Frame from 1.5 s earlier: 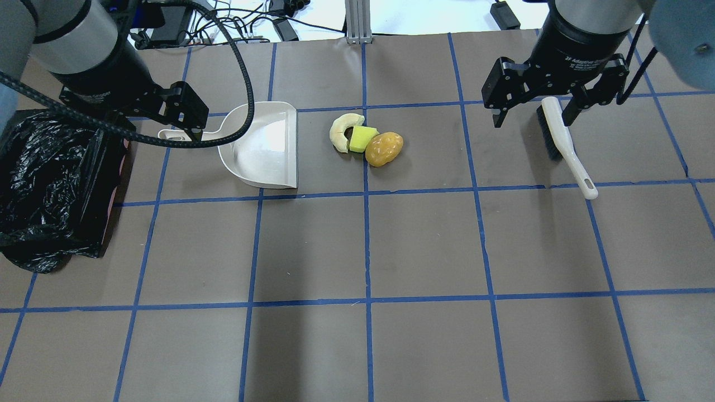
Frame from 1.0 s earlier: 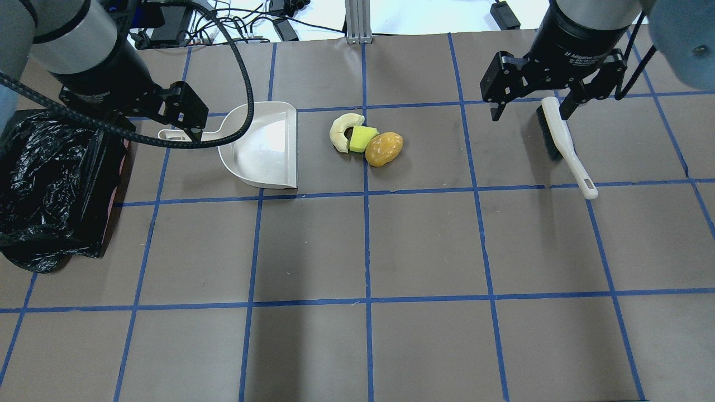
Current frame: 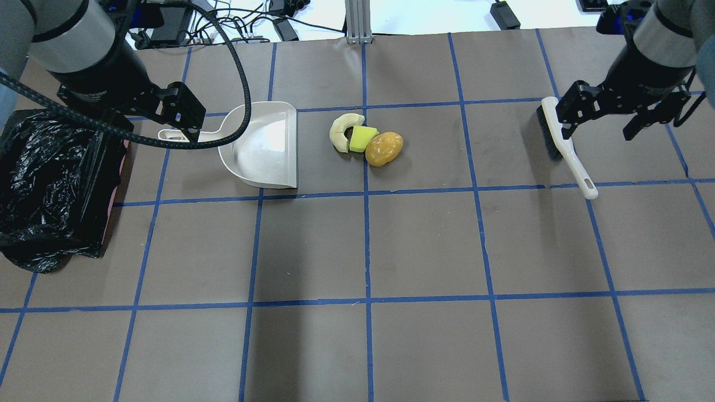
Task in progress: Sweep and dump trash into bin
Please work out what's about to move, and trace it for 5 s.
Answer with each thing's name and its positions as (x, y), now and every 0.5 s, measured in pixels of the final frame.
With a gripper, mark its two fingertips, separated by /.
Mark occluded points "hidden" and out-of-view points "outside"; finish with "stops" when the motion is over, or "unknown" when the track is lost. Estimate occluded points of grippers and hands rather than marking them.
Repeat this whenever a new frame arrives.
robot's left gripper: (135, 134)/(196, 138) (135, 127)/(192, 138) (126, 119)/(166, 148) (153, 112)/(168, 150) (176, 115)/(175, 152) (172, 115)/(165, 151) (170, 118)/(161, 152) (179, 122)/(171, 155) (184, 125)/(177, 157) (187, 130)/(181, 159) (187, 141)/(185, 153)
robot's right gripper: (565, 134)/(622, 136) (577, 158)/(625, 152) (571, 164)/(614, 158) (564, 175)/(605, 171) (560, 184)/(598, 183) (563, 189)/(589, 190) (571, 190)/(583, 190) (578, 188)/(582, 188) (575, 193)/(581, 193) (568, 192)/(591, 192) (566, 192)/(595, 192)

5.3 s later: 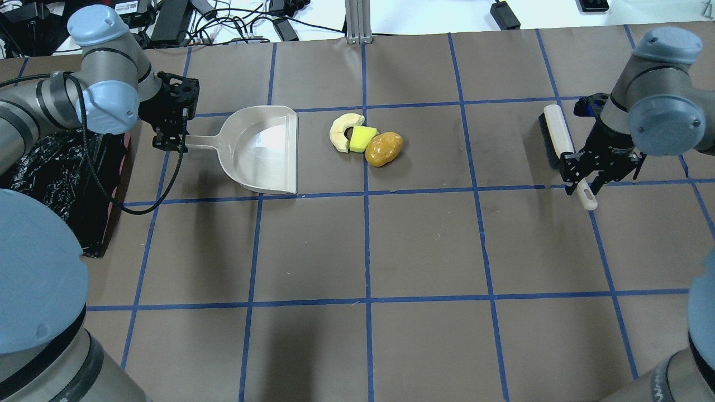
white hand brush with black bristles: (565, 153) (565, 153) (565, 153) (553, 145) (514, 139) (463, 140) (430, 144) (405, 148) (374, 145) (350, 145) (317, 146)
pale crescent-shaped food piece: (344, 131) (344, 131) (344, 131) (344, 131) (344, 131) (344, 131) (344, 131) (344, 131) (330, 126) (320, 123) (303, 120)
yellow sponge piece: (363, 138) (363, 138) (363, 138) (363, 138) (363, 138) (363, 138) (362, 138) (360, 137) (338, 133) (324, 131) (301, 126)
orange-brown potato-like lump: (384, 148) (384, 148) (384, 148) (384, 148) (384, 148) (384, 148) (381, 148) (377, 147) (358, 143) hidden (298, 145)
robot's right gripper: (568, 192)/(592, 193) (570, 192)/(589, 192) (572, 192)/(584, 193) (566, 186)/(578, 186) (517, 179)/(529, 179) (456, 177)/(468, 178) (416, 179)/(427, 181) (392, 185)/(403, 187) (364, 183)/(375, 185) (329, 178)/(339, 182) (301, 182)/(312, 186)

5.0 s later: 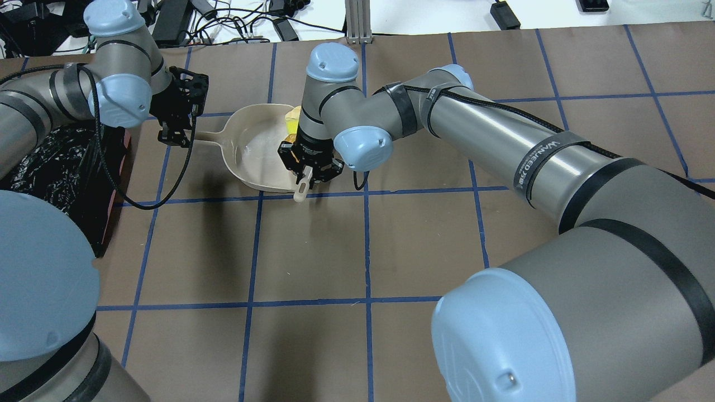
white dustpan: (252, 146) (253, 146) (255, 146) (255, 146) (255, 145) (246, 141) (201, 134) (150, 128) (75, 138) (35, 152) (9, 161)
white hand brush with black bristles: (315, 146) (294, 156) (276, 157) (290, 148) (351, 132) (439, 119) (496, 118) (553, 118) (571, 128) (570, 134) (570, 138)
pale crescent-shaped food piece: (302, 119) (278, 115) (262, 120) (266, 121) (269, 120) (262, 116) (220, 109) (173, 101) (100, 108) (58, 121) (31, 130)
yellow sponge piece: (299, 126) (275, 125) (257, 130) (258, 131) (257, 130) (248, 127) (205, 121) (156, 115) (81, 122) (39, 132) (12, 140)
orange-brown potato-like lump: (298, 145) (273, 148) (250, 155) (249, 159) (247, 158) (235, 155) (185, 150) (129, 145) (55, 154) (18, 163) hidden
robot's left gripper: (190, 136)/(187, 147) (191, 135)/(189, 147) (192, 135)/(189, 147) (192, 136)/(190, 147) (190, 133)/(188, 144) (179, 127)/(176, 139) (126, 110)/(121, 122) (53, 112)/(46, 125) outside outside outside
robot's right gripper: (301, 182)/(311, 186) (274, 191)/(284, 195) (254, 191)/(265, 195) (272, 183)/(283, 188) (339, 170)/(351, 173) (425, 159)/(439, 161) (510, 160)/(524, 161) (570, 164)/(583, 165) (578, 172)/(590, 172) (576, 175)/(588, 175) (576, 177)/(588, 177)

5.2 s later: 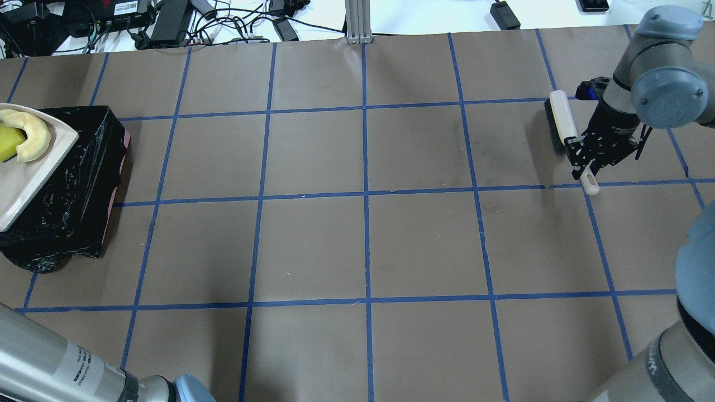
white dustpan: (5, 162) (0, 160) (0, 158) (0, 155) (0, 149) (0, 139) (0, 135) (1, 130) (0, 125) stops
pale crescent-shaped food piece: (26, 133) (18, 142) (17, 143) (18, 142) (16, 138) (18, 132) (19, 131) (22, 130) (45, 164) (53, 190) (50, 198)
yellow sponge piece: (8, 142) (2, 147) (2, 147) (2, 145) (2, 139) (2, 132) stops
robot's right gripper: (576, 178)/(587, 178) (570, 177)/(593, 177) (573, 165)/(617, 164) (598, 134)/(652, 133) (551, 128)/(609, 127) (504, 139)/(562, 138) (504, 142)/(562, 141) (509, 156)/(568, 154) (509, 158)/(569, 157) (512, 159)/(572, 157) (513, 162)/(574, 160)

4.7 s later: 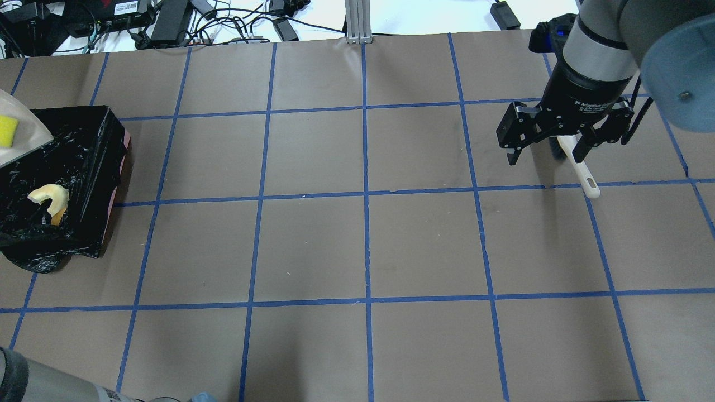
white dustpan: (0, 124) (0, 118) (0, 111) (0, 105) (0, 105) (0, 108) (3, 122) (34, 137) (85, 136) (127, 130) (169, 124)
yellow sponge piece: (5, 132) (2, 122) (0, 115) hidden (23, 163) (39, 175) stops
robot's left gripper: outside outside outside outside outside outside outside outside (13, 82)/(1, 95) (68, 90)/(59, 103) (106, 95)/(99, 109)

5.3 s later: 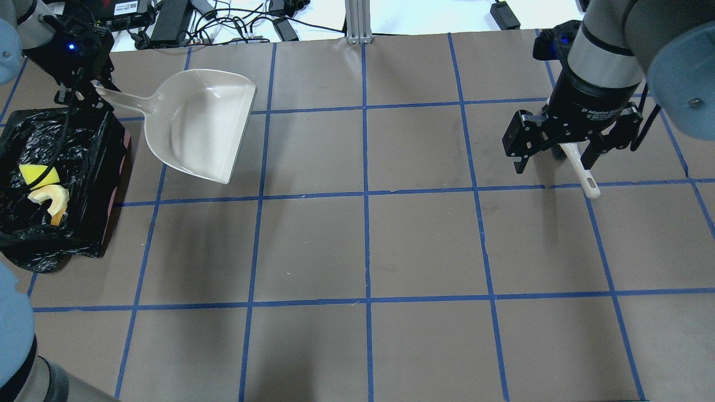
white dustpan: (190, 121) (203, 119) (227, 126) (246, 135) (250, 139) (253, 144) stops
robot's left gripper: (116, 96)/(110, 110) (138, 100)/(133, 113) (165, 113)/(162, 125) (179, 128)/(176, 139) (184, 128)/(181, 139) (190, 131)/(186, 142) (198, 121)/(192, 141) (190, 98)/(186, 119) (194, 81)/(197, 102) (194, 83)/(212, 112) (169, 103)/(215, 123)

